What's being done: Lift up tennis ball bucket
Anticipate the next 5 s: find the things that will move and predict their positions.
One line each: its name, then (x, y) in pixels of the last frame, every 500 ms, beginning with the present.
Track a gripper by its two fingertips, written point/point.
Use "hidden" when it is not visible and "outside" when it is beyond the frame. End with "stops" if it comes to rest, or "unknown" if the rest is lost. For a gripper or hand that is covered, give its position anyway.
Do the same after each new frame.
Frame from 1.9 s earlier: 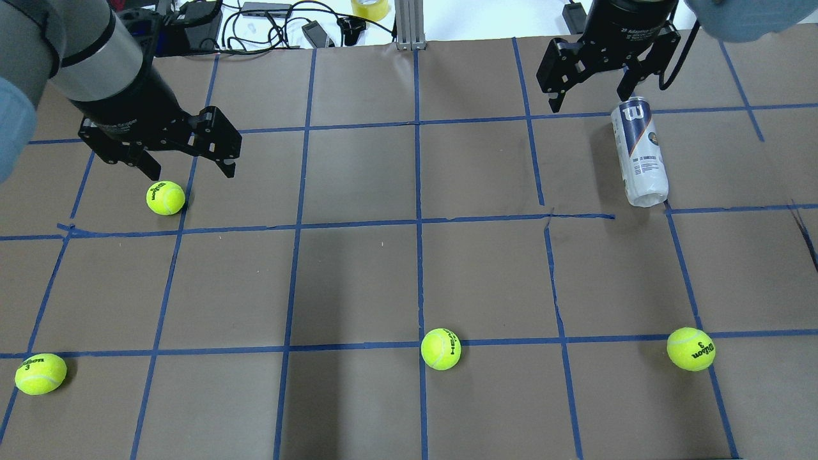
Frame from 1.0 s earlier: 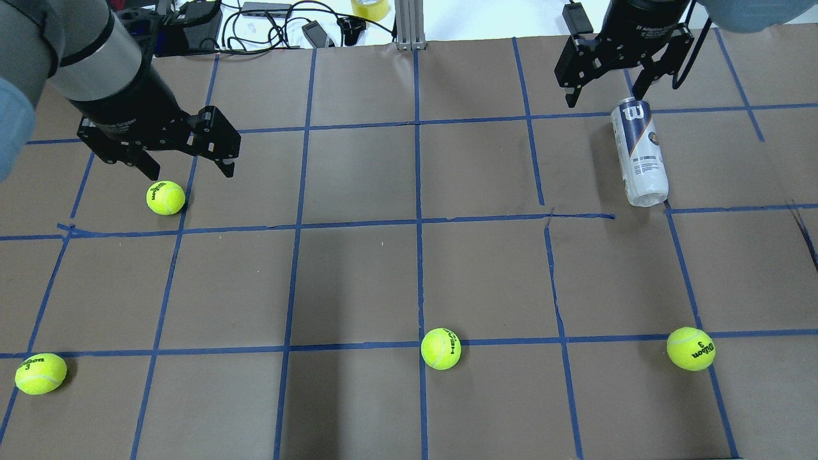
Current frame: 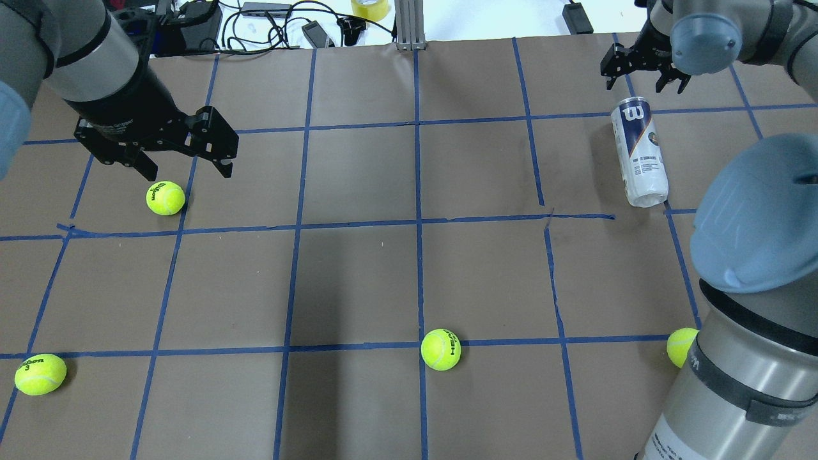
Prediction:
white and blue tennis ball can: (639, 152) (639, 152) (640, 153) (643, 153) (586, 139) (507, 141) (447, 152) (410, 178) (399, 197) (386, 206) (386, 206)
robot's left gripper: (159, 175)/(227, 171) (158, 175)/(227, 171) (159, 175)/(228, 171) (161, 175)/(229, 171) (161, 175)/(229, 171) (156, 179)/(225, 175) (96, 175)/(169, 171) (70, 170)/(144, 167) stops
robot's right gripper: (611, 84)/(656, 87) (610, 111)/(653, 115) (611, 117)/(649, 118) (612, 118)/(645, 115) (570, 98)/(603, 90) (451, 118)/(474, 96) (382, 158)/(386, 124) (357, 203)/(352, 169) (348, 219)/(344, 186) (347, 204)/(344, 162) (404, 137)/(419, 94)

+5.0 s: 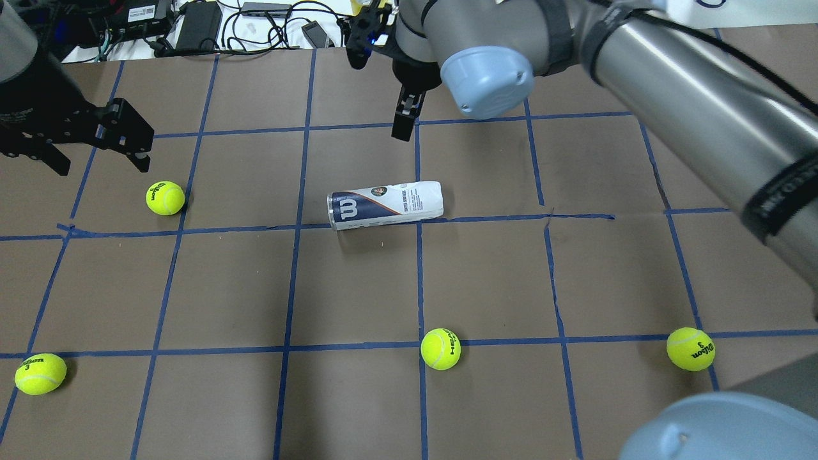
white and blue tennis ball can: (386, 206) (386, 206) (386, 206) (386, 206) (386, 206) (386, 206) (386, 203) (384, 189) (349, 150) (315, 111) (313, 105)
robot's left gripper: (74, 169)/(147, 165) (176, 156)/(229, 143) (258, 161)/(295, 144) (303, 175)/(333, 155) (320, 191)/(349, 172) (333, 209)/(363, 191) (341, 212)/(371, 193) (352, 182)/(362, 174) (339, 115)/(341, 113) (306, 74)/(309, 73) (326, 87)/(329, 87)
robot's right gripper: (402, 138)/(417, 95) (477, 115)/(520, 81) (505, 91)/(564, 77) (517, 79)/(580, 72) (544, 91)/(608, 88) (550, 85)/(614, 82) (549, 82)/(614, 79) (546, 84)/(610, 81) stops

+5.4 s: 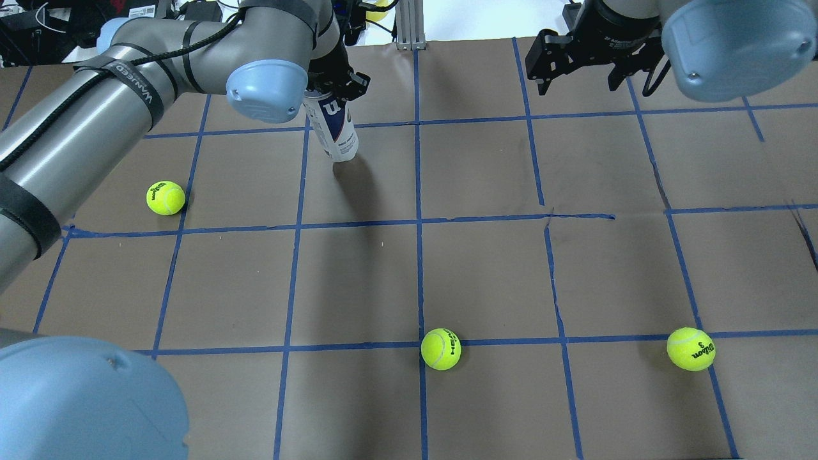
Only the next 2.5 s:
robot's left gripper: (340, 105)/(343, 105) (343, 115)/(347, 116) (326, 102)/(362, 112) (281, 64)/(336, 77) (158, 81)/(221, 85) (153, 129)/(216, 130)

